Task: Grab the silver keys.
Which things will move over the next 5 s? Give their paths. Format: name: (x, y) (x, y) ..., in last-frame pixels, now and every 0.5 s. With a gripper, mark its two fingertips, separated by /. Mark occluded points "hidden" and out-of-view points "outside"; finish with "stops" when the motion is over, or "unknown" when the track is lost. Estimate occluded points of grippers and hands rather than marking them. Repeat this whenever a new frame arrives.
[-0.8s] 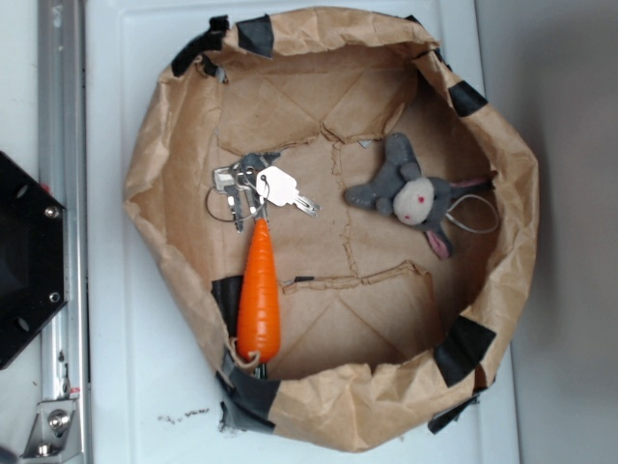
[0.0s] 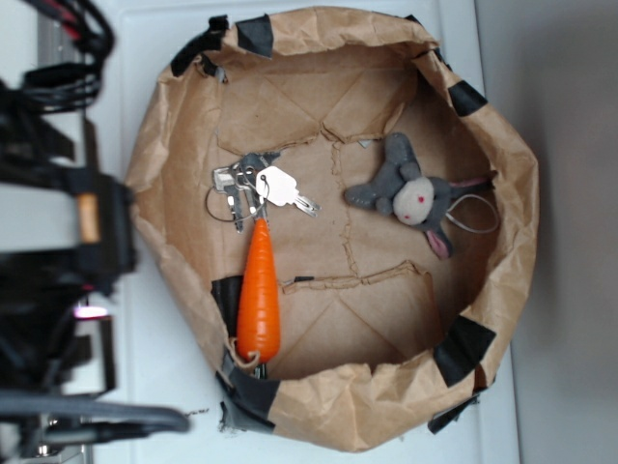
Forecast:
silver keys on a ring: (259, 188) hidden hidden hidden hidden hidden hidden hidden (288, 185) stops
orange toy carrot: (259, 300) (259, 300) (259, 300) (259, 300) (259, 300) (259, 300) (259, 300) (251, 302) (243, 304) stops
robot's right gripper: (110, 178)/(122, 322) (256, 161)/(271, 284) (311, 151)/(324, 255) (285, 142)/(294, 237) (284, 144)/(290, 238) (284, 144)/(290, 238) (261, 174)/(277, 259) (261, 178)/(288, 255) (273, 171)/(288, 250) (269, 158)/(272, 220) (271, 174)/(272, 203)

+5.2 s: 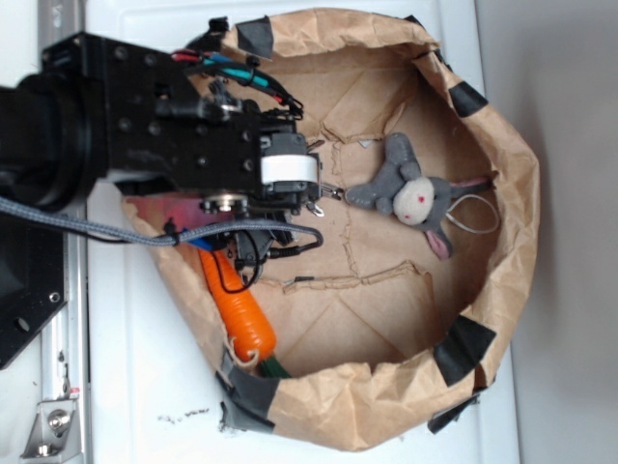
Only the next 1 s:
silver keys on a ring: (292, 181) (290, 173) (287, 167)
robot's right gripper: (272, 177)/(273, 200) (277, 154)/(281, 177) (270, 145)/(275, 173)

